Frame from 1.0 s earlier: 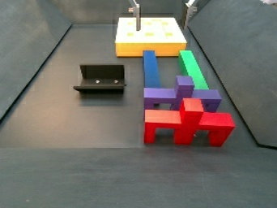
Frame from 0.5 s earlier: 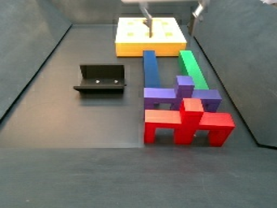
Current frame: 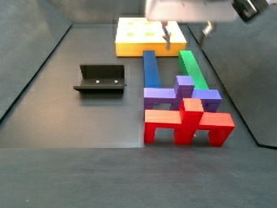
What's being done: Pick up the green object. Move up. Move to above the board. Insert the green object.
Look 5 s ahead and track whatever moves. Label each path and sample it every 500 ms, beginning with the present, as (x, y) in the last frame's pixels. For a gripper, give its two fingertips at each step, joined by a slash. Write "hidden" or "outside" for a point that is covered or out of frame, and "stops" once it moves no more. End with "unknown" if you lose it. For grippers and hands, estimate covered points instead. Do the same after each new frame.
green bar: (193, 73) (193, 73) (193, 73) (193, 73) (196, 73) (195, 73) (196, 73) (197, 71) (206, 50) (225, 2) hidden
gripper: (166, 45)/(198, 45) (172, 60)/(203, 59) (178, 66)/(207, 66) (180, 70)/(209, 70) (187, 74)/(200, 74) (187, 73)/(200, 73) (187, 74)/(200, 74) (187, 73)/(200, 73) (192, 50)/(206, 50) outside outside

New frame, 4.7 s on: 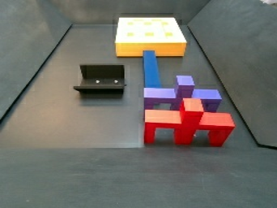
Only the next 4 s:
green bar: hidden hidden hidden hidden hidden (157, 3) (159, 14) (160, 25) (160, 27)
gripper: outside outside outside outside outside outside (152, 13)/(163, 13) (153, 23)/(163, 22) (154, 25)/(164, 25)

